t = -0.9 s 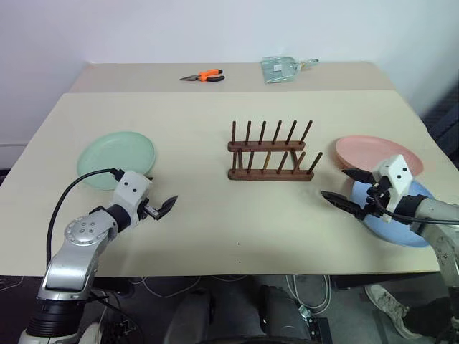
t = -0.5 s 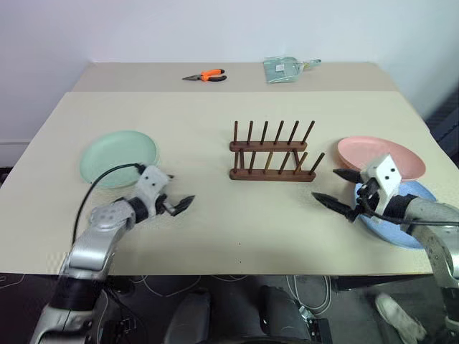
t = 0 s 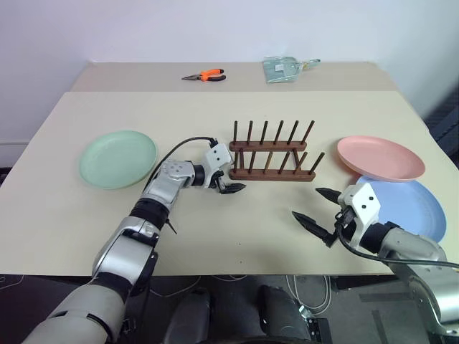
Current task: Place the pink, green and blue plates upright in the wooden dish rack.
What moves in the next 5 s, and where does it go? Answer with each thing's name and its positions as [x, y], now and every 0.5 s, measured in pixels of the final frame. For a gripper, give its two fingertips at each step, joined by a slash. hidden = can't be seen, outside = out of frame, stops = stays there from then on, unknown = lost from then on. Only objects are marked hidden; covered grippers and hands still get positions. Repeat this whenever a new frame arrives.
wooden dish rack: [273, 154] [269, 166] [265, 177] [267, 177] [265, 163] [263, 150] stops
pink plate: [379, 157] [379, 157] [379, 157] [379, 157] [379, 157] [379, 157] [363, 150] [338, 138] [313, 126] [303, 125] [303, 125]
left gripper: [246, 186]/[234, 164] [233, 201]/[225, 187] [220, 217]/[216, 210] [230, 226]/[229, 222] [240, 212]/[237, 208] [249, 198]/[246, 195] [248, 195]/[243, 189] [244, 192]/[234, 182] [240, 188]/[226, 175] [126, 138]/[94, 142] [105, 174]/[96, 171]
right gripper: [292, 211]/[315, 188] [295, 219]/[309, 205] [297, 227]/[302, 221] [304, 218]/[309, 211] [333, 201]/[343, 183] [364, 182]/[377, 157] [369, 149]/[376, 143] [353, 113]/[368, 109] [337, 77]/[360, 74] [280, 92]/[314, 52] [229, 165]/[248, 123]

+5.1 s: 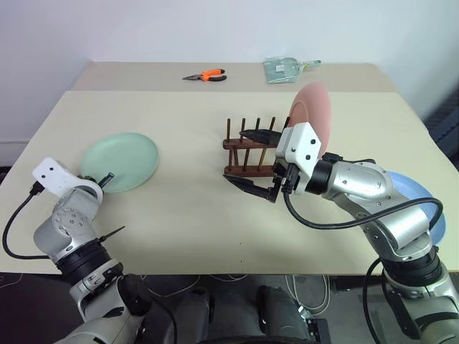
green plate: [120, 162] [201, 104] [228, 92] [260, 76] [275, 94] [273, 93] [273, 96] [269, 124] stops
blue plate: [395, 204] [395, 204] [395, 204] [395, 204] [395, 204] [395, 204] [395, 204] [395, 204] [392, 202] [404, 165] [307, 27]
left gripper: [103, 179]/[97, 175] [165, 96]/[159, 102] [190, 84]/[174, 86] [185, 154]/[165, 142] [223, 197]/[209, 181] [226, 198]/[211, 183] [226, 199]/[212, 183] [229, 201]/[215, 184] [242, 204]/[229, 186] [242, 206]/[230, 187] [232, 200]/[219, 182]
right gripper: [222, 175]/[239, 133] [225, 168]/[231, 136] [236, 130]/[234, 126] [254, 104]/[260, 102] [269, 107]/[275, 106] [267, 101]/[273, 100] [264, 100]/[271, 99] [326, 69]/[346, 59] [335, 201]/[365, 186] [374, 172]/[380, 165] [314, 13]/[321, 11]

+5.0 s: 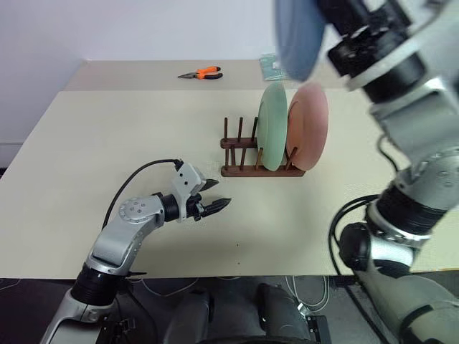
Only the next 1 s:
blue plate: [300, 18] [225, 95] [231, 127]
left gripper: [232, 199]/[219, 181] [196, 194]/[182, 179] [198, 193]/[183, 178]
right gripper: [310, 1]/[317, 0] [220, 67]/[222, 64] [225, 69]/[232, 67]

